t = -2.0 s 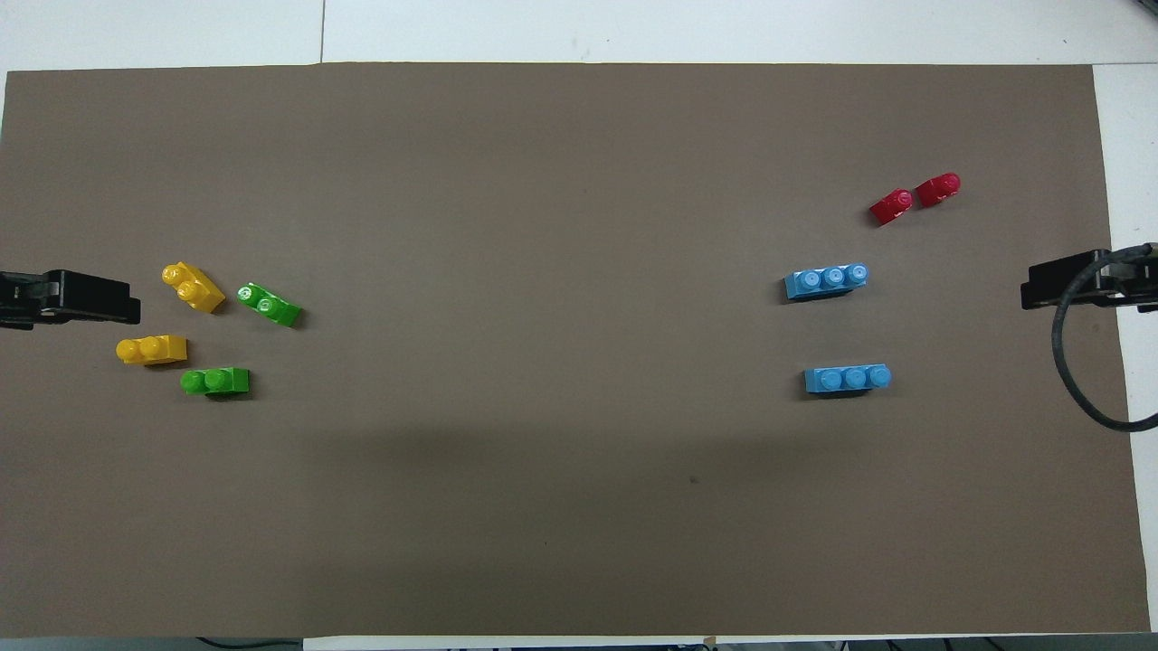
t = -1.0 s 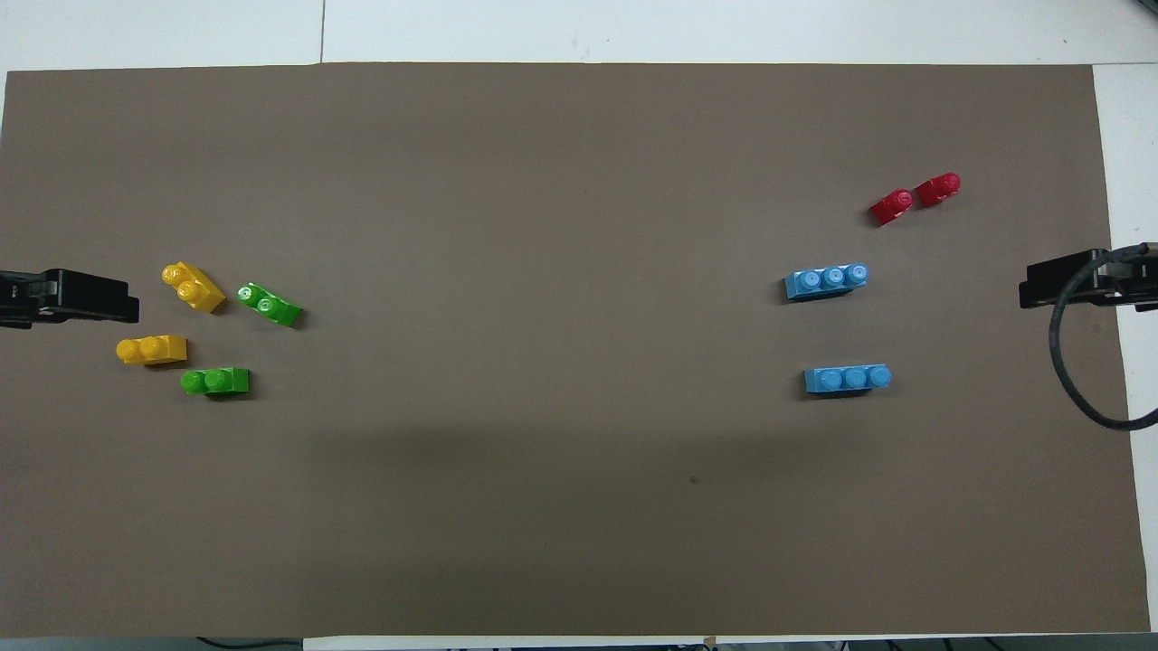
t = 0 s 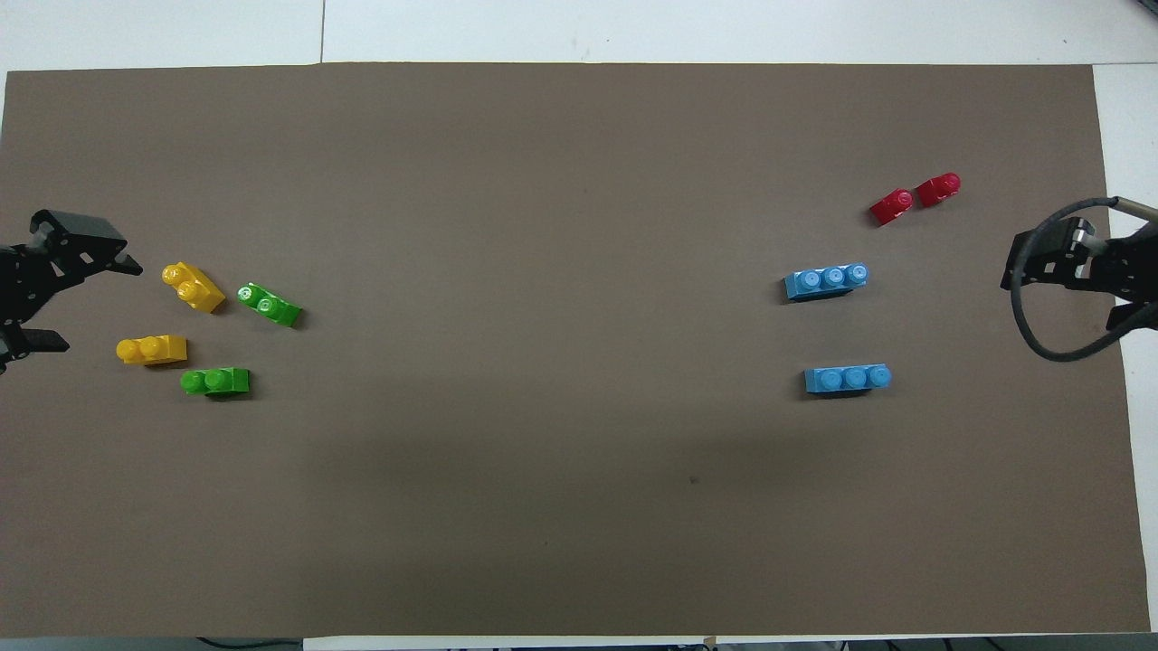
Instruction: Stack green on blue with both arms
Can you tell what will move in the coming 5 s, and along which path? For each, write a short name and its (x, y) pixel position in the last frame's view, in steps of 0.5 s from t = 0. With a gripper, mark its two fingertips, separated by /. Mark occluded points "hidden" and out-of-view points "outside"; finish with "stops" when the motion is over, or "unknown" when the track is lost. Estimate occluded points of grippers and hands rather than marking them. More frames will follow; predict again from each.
green toy brick: (270, 304) (270, 304) (270, 304) (270, 304) (270, 304) (270, 304) (270, 304) (268, 306) (266, 303) (254, 283) (264, 262)
blue toy brick: (825, 282) (825, 282) (825, 282) (825, 282) (825, 282) (825, 282) (825, 282) (825, 282) (825, 282) (821, 278) (761, 274)
robot's left gripper: (127, 266)/(59, 338) (130, 271)/(87, 355) (177, 290)/(139, 365) (224, 271)/(192, 336) (243, 260)/(215, 321) (259, 261)/(233, 320) (266, 271)/(242, 328) (266, 278)/(248, 321) (262, 286)/(253, 307) (249, 264)/(239, 286) (251, 239)/(237, 264)
robot's right gripper: (1111, 318)/(1010, 279) (1011, 343)/(948, 270) (956, 323)/(927, 245) (917, 300)/(901, 230) (884, 304)/(865, 238) (877, 299)/(860, 235) (865, 299)/(848, 238) (854, 300)/(840, 239) (845, 297)/(834, 255) (839, 287)/(834, 265) (791, 279)/(786, 255)

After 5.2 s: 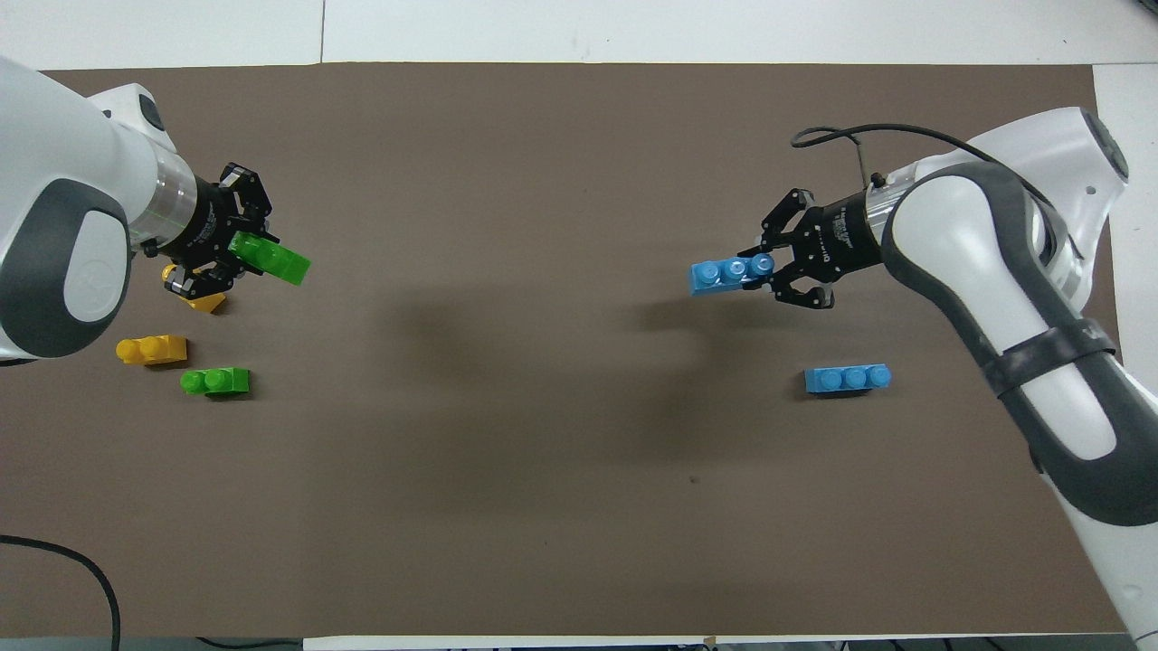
green toy brick: (271, 257) (328, 256) (389, 271) (457, 293) (512, 311) (529, 314) (538, 317) (544, 326) stops
blue toy brick: (731, 273) (621, 295) (580, 307) (572, 318) (567, 326) (564, 329) stops
robot's left gripper: (267, 240)/(254, 265) (312, 240)/(309, 270) (379, 258)/(381, 287) (459, 287)/(461, 315) (498, 299)/(501, 326) (514, 302)/(517, 328) (526, 308)/(528, 332) (528, 315)/(529, 339) (528, 317)/(529, 341) (524, 317)/(525, 344) (517, 292)/(518, 357)
robot's right gripper: (749, 284)/(745, 259) (633, 308)/(631, 282) (576, 323)/(577, 299) (577, 333)/(578, 310) (581, 336)/(582, 313) (576, 344)/(575, 321) stops

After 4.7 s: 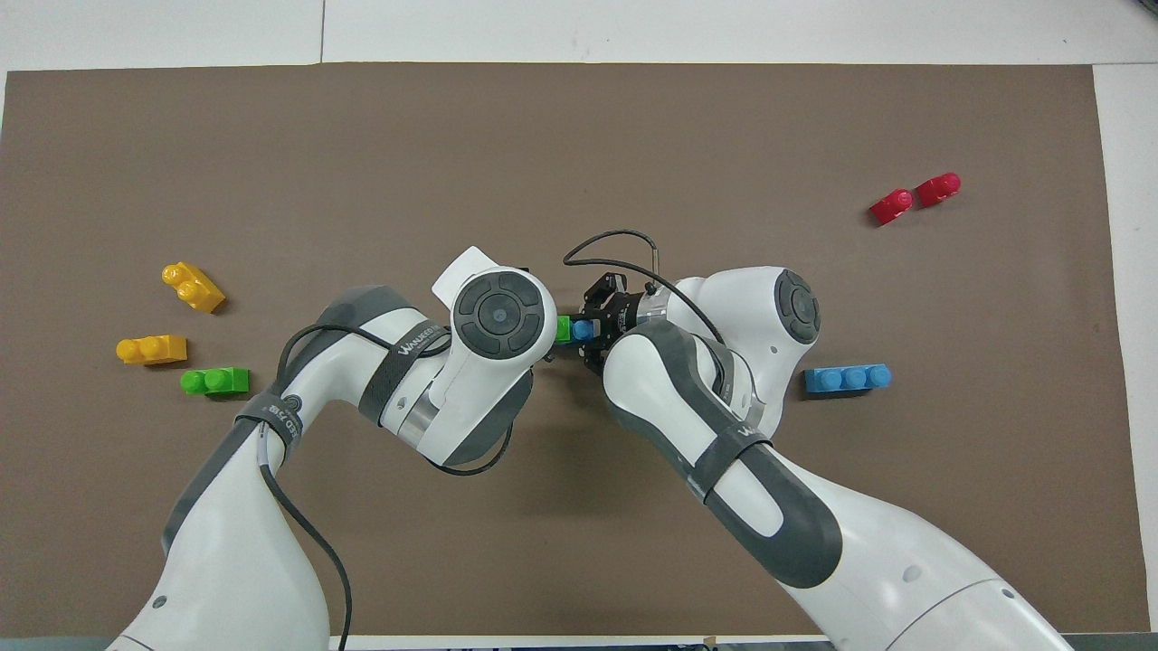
robot's left gripper: (521, 304)/(522, 354) (504, 283)/(502, 350) (451, 261)/(433, 331) (348, 242)/(306, 310) (227, 267)/(151, 319) (182, 282)/(92, 321) (157, 279)/(63, 314) (115, 276)/(15, 309) (114, 271)/(12, 295) stops
robot's right gripper: (573, 343)/(573, 320) (580, 356)/(580, 299) (593, 340)/(594, 281) (667, 311)/(654, 251) (748, 279)/(712, 224) (856, 251)/(795, 215) (1003, 242)/(917, 226) (1064, 256)/(972, 246) (1119, 276)/(1021, 264) outside/(1070, 264) (1156, 290)/(1060, 275)

